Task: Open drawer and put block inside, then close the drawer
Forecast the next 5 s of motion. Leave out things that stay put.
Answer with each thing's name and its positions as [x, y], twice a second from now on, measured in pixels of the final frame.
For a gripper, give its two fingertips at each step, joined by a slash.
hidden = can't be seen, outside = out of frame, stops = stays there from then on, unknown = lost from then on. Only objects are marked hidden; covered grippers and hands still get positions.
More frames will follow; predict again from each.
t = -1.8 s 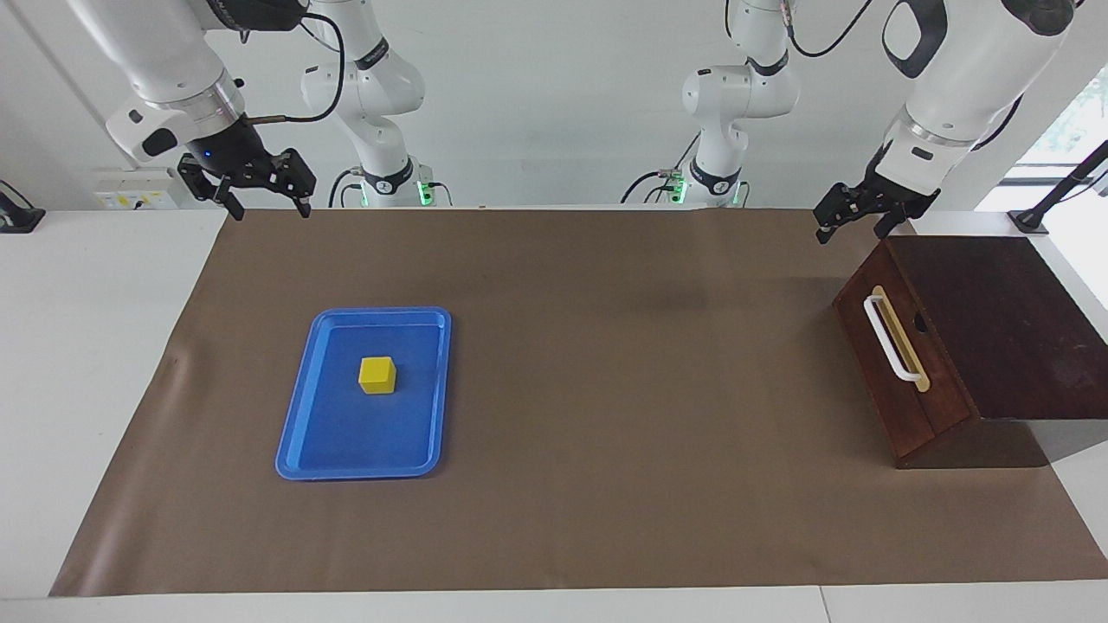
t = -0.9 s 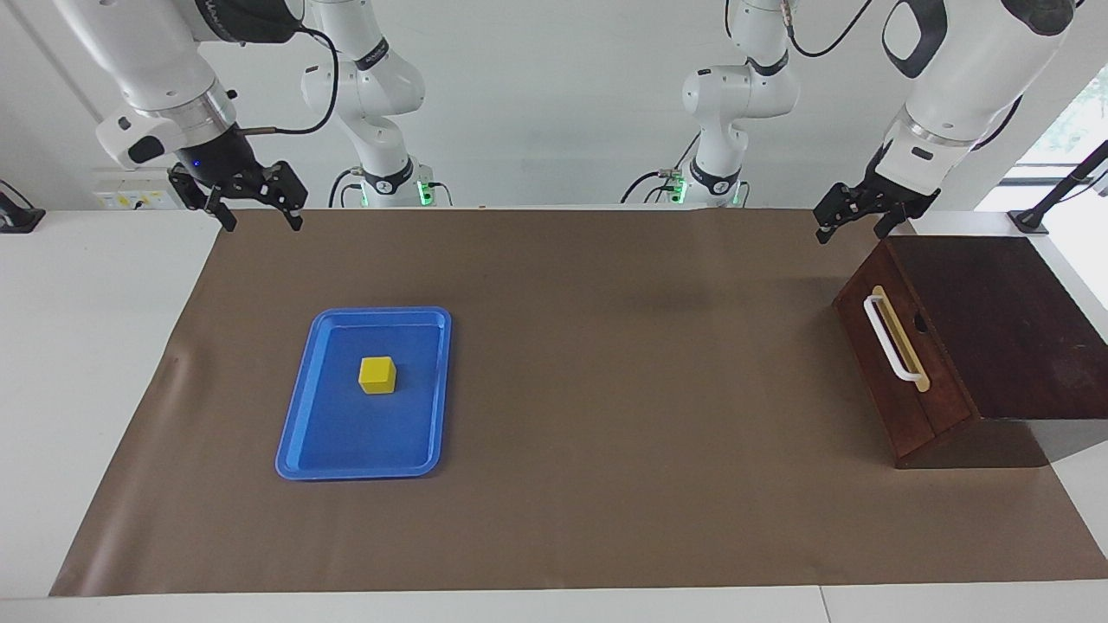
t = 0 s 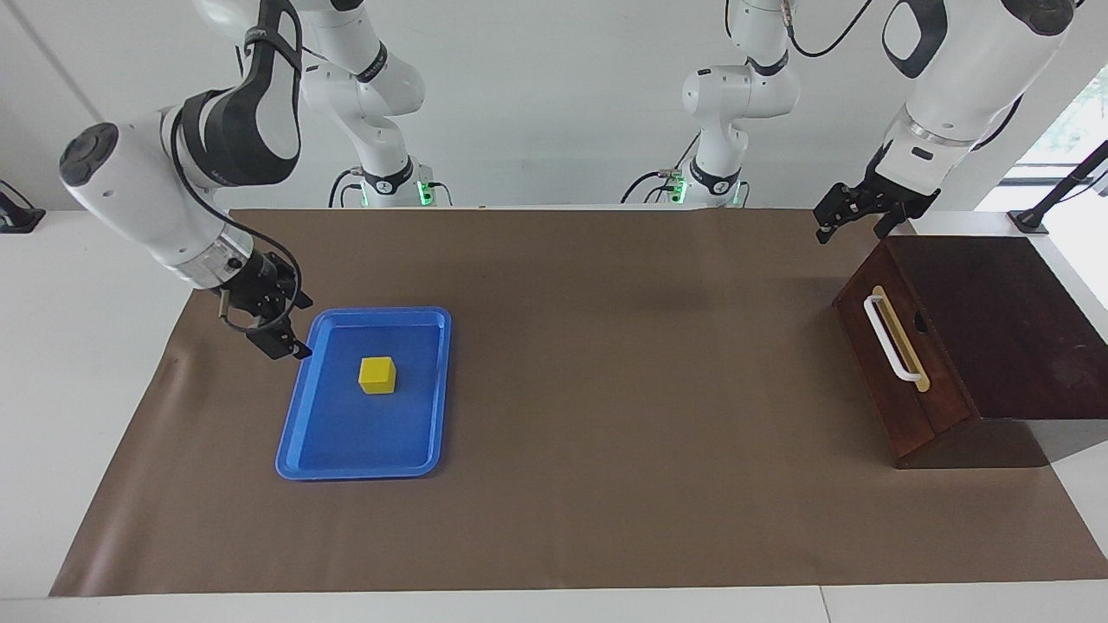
yellow block: [377, 374] [377, 374] [377, 374] [377, 374] [377, 374] [377, 374] [377, 374] [377, 373] [377, 372] [372, 373] [420, 375]
robot's left gripper: [825, 239]/[878, 234] [825, 239]/[878, 234] [825, 239]/[878, 234] [825, 239]/[878, 234] [825, 239]/[878, 234] [825, 239]/[879, 234] [831, 246]/[885, 239] [854, 306]/[913, 295] [848, 357]/[906, 348] [851, 361]/[908, 353] [840, 366]/[895, 359]
robot's right gripper: [319, 316]/[315, 363] [351, 333]/[342, 380] [354, 344]/[345, 389] [358, 354]/[349, 397] [363, 353]/[356, 395] [369, 357]/[361, 399] [374, 359]/[366, 399] [378, 367]/[374, 392] [378, 367]/[375, 390] [369, 368]/[365, 392] [413, 371]/[410, 399]

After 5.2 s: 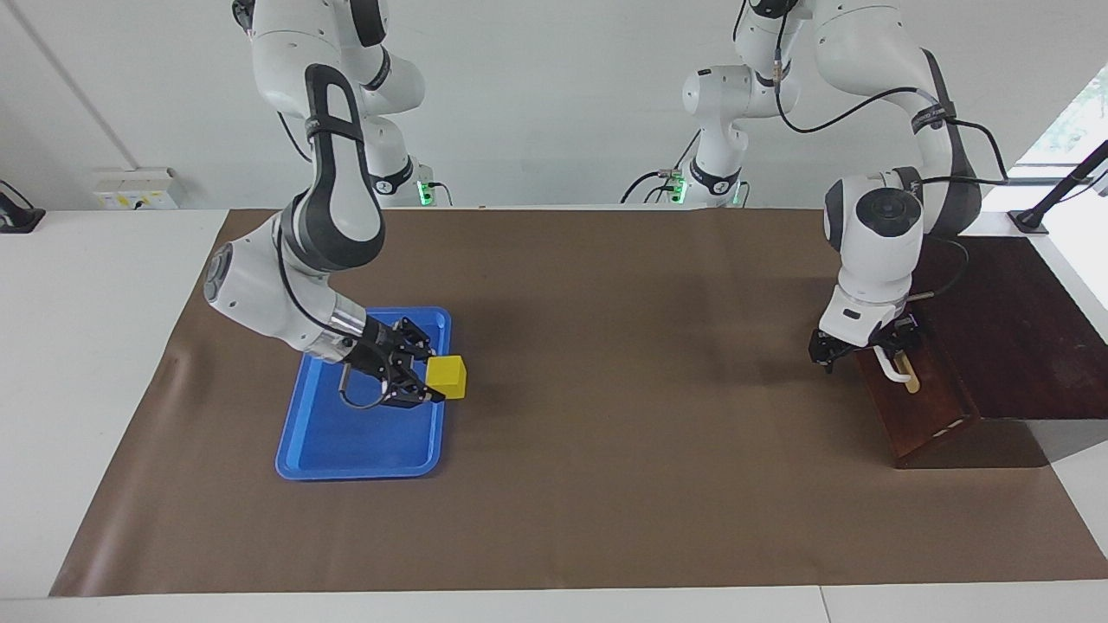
yellow block: [445, 376] [518, 367] [575, 359] [600, 354] [613, 356] [625, 348] stops
wooden drawer with white handle: [947, 350] [910, 348] [877, 348] stops
robot's left gripper: [833, 369]/[887, 360] [785, 373]/[839, 365] [752, 372]/[805, 364] [753, 365]/[806, 355] [748, 356]/[786, 326] [722, 365]/[718, 319] [673, 351]/[659, 306] [645, 359]/[630, 315] [644, 367]/[627, 324] [638, 365]/[628, 339] [638, 365]/[628, 339]
robot's right gripper: [441, 370]/[438, 398] [528, 357]/[526, 386] [569, 350]/[568, 379] [591, 349]/[594, 377] [601, 352]/[605, 379] [613, 343]/[619, 369] stops

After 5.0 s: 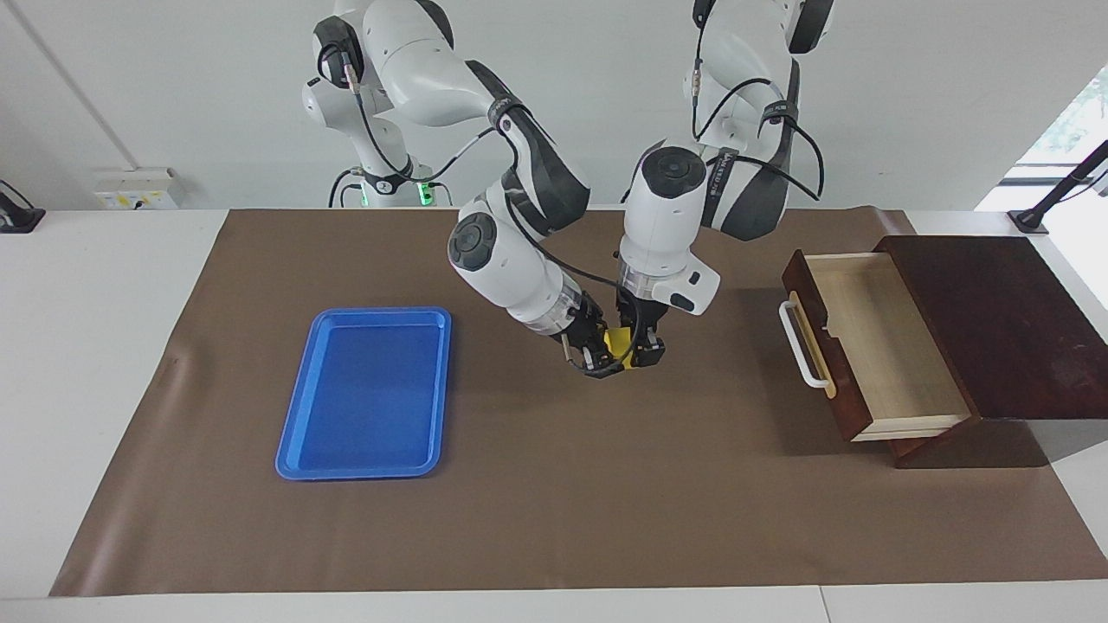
yellow block: [623, 348] [623, 348] [625, 351] [645, 355] [714, 340] [786, 326] [895, 310] [873, 326] [860, 334] stops
robot's left gripper: [638, 365]/[628, 339] [638, 365]/[628, 339] [643, 369]/[633, 344] [656, 378]/[645, 352] [735, 357]/[722, 328] [852, 337]/[837, 307] [916, 337]/[901, 309] [881, 350]/[869, 324] [881, 352]/[866, 321] [859, 346]/[834, 302] [813, 356]/[793, 313]
robot's right gripper: [612, 343]/[618, 369] [612, 343]/[618, 369] [608, 345]/[613, 376] [559, 341]/[563, 388] [423, 309]/[445, 350] [284, 259]/[333, 277] [243, 231]/[300, 237] [258, 238]/[316, 242] [249, 237]/[309, 241] [244, 241]/[305, 243] [238, 241]/[300, 243]

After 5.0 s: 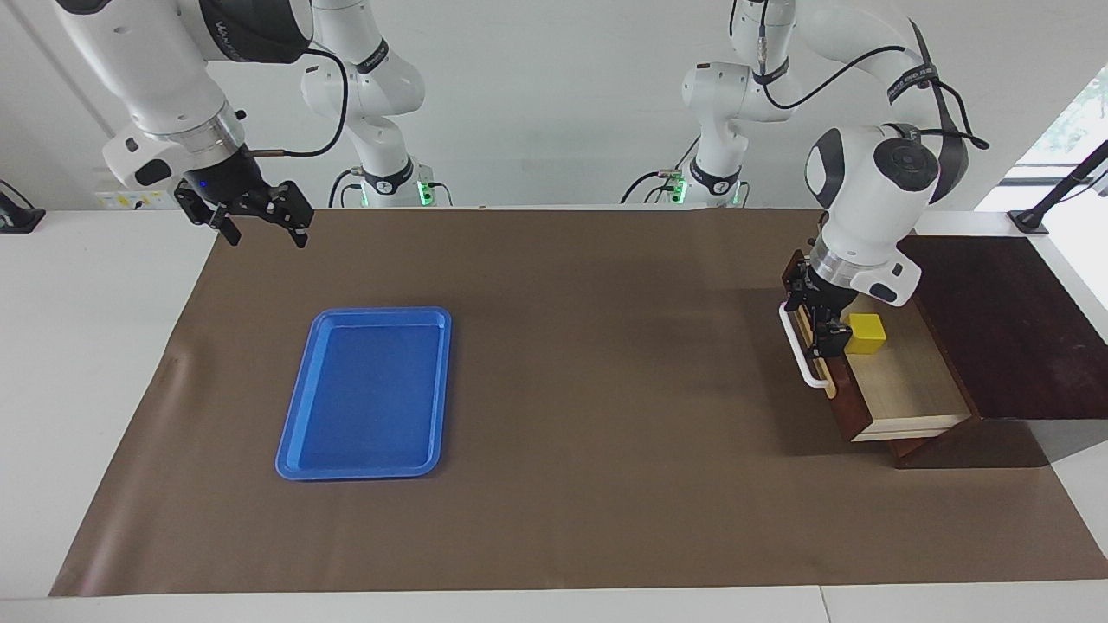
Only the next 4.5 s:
yellow block: [864, 332] [872, 332] [911, 332] hidden hidden hidden hidden hidden hidden hidden
wooden drawer with white handle: [873, 348] [879, 348] [918, 348] [952, 350] stops
robot's left gripper: [812, 355]/[792, 311] [834, 358]/[814, 315] [882, 354]/[860, 311] [922, 348]/[898, 307] [919, 346]/[901, 303] [900, 304]/[915, 268] [840, 258]/[884, 239] [826, 252]/[878, 243] [828, 236]/[883, 231] [838, 242]/[894, 238]

